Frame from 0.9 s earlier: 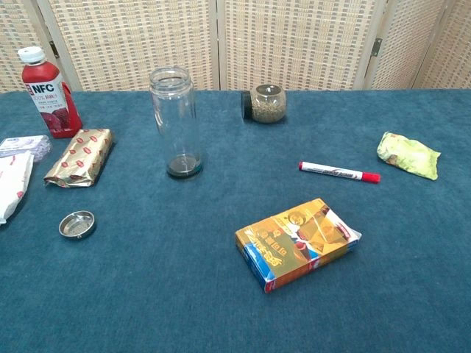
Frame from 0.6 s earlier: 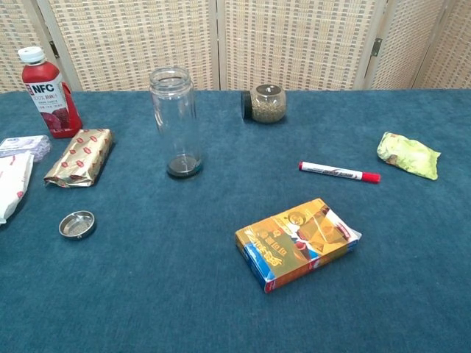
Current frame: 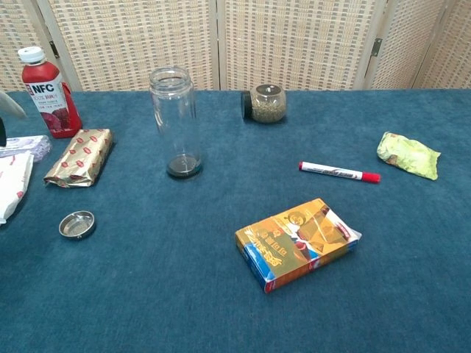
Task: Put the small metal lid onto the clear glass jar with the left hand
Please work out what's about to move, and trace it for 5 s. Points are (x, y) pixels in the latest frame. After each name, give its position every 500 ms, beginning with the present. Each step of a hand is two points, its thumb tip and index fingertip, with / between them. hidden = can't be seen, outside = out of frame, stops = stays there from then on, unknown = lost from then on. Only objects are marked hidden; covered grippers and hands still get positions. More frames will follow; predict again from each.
small round metal strainer lid: (77, 225) (77, 225) (77, 225) (77, 225) (77, 225) (78, 224) (79, 217) (82, 165) (111, 82) (142, 62) (167, 63)
left robot hand: (0, 163)/(24, 116) (48, 206)/(70, 179) (77, 219)/(93, 197) (83, 220)/(93, 208) (81, 221)/(85, 214) (80, 220)/(82, 215) (77, 212)/(79, 207) (79, 154)/(81, 150) (107, 67)/(109, 63) (141, 48)/(142, 44) (167, 49)/(168, 45)

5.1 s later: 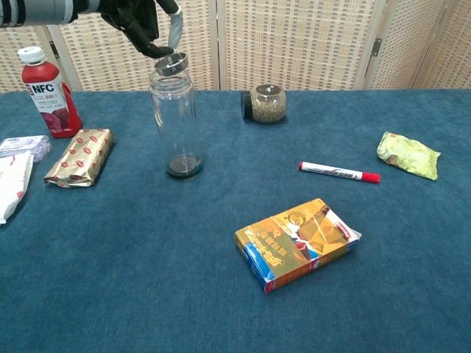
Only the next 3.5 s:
small round metal strainer lid: (171, 64) (166, 68) (168, 74) (169, 76) stops
left robot hand: (171, 51)/(173, 46) (165, 55)/(166, 51) (165, 63)/(166, 59) (163, 67)/(165, 63) (164, 68)/(182, 58) (146, 63)/(165, 51) (74, 72)/(95, 49) (10, 96)/(30, 64)

